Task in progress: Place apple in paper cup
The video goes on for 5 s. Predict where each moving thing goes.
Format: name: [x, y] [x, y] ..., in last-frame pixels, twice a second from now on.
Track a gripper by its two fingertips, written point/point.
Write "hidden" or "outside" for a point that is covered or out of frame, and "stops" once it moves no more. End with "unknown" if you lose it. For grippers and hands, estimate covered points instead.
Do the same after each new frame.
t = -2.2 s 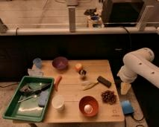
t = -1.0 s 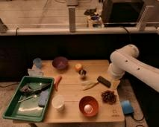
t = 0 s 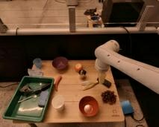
robot's right gripper: [100, 81]/[95, 66] [97, 79]/[92, 65] [93, 77]/[88, 63] [91, 76]/[85, 62] [88, 74]/[82, 61] [87, 73]/[80, 60] [86, 71]/[79, 58] [85, 70]/[78, 57] [84, 70]/[77, 57] stops

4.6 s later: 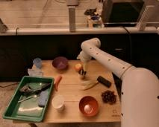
robot's right gripper: [84, 69]/[76, 57] [83, 69]/[76, 57] [83, 69]/[75, 57] [82, 68]/[74, 57] [82, 68]/[74, 57] [82, 67]/[72, 58] [82, 68]/[70, 61] stops

